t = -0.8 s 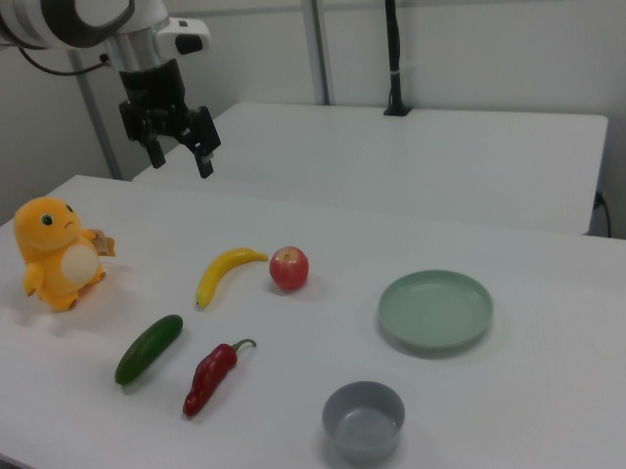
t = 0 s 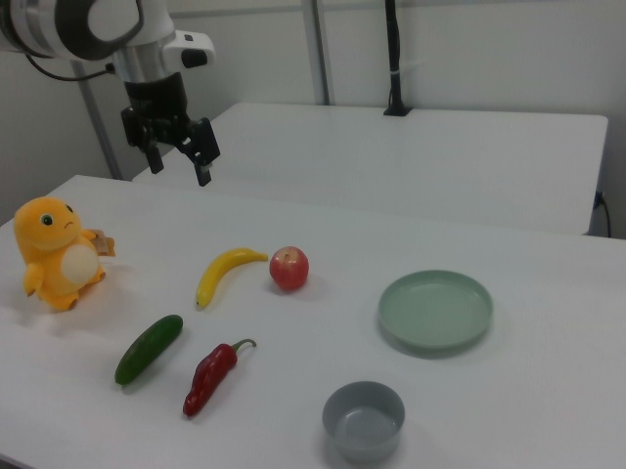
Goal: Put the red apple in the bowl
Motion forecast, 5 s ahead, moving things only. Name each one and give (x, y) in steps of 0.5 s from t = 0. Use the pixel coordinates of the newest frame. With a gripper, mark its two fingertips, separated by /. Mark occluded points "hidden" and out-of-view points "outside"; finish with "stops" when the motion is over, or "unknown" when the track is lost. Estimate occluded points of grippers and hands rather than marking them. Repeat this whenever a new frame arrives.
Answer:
red apple: (289, 269) (289, 269) (289, 269) (289, 269) (290, 269) (293, 269) (293, 266) (285, 246) (282, 239) (312, 292) (338, 351)
gripper: (204, 183)/(161, 172) (249, 177)/(209, 167) (285, 208)/(246, 200) (304, 232)/(266, 227) (312, 257)/(275, 254) (313, 268)/(276, 267) (311, 268)/(281, 268) (307, 245)/(276, 245) (289, 225)/(254, 226) (346, 301)/(303, 298) (369, 370)/(324, 365)

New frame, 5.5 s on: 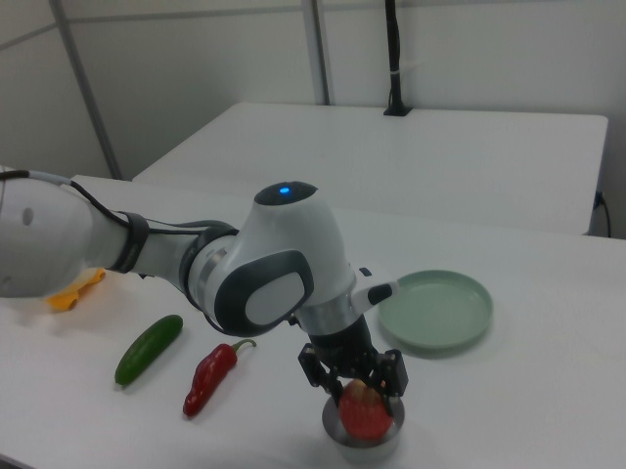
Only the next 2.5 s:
gripper: (393, 411)/(347, 405) (397, 425)/(352, 420) (399, 414)/(345, 407) (327, 261)/(276, 254) (226, 174)/(179, 162) (180, 186)/(134, 180)

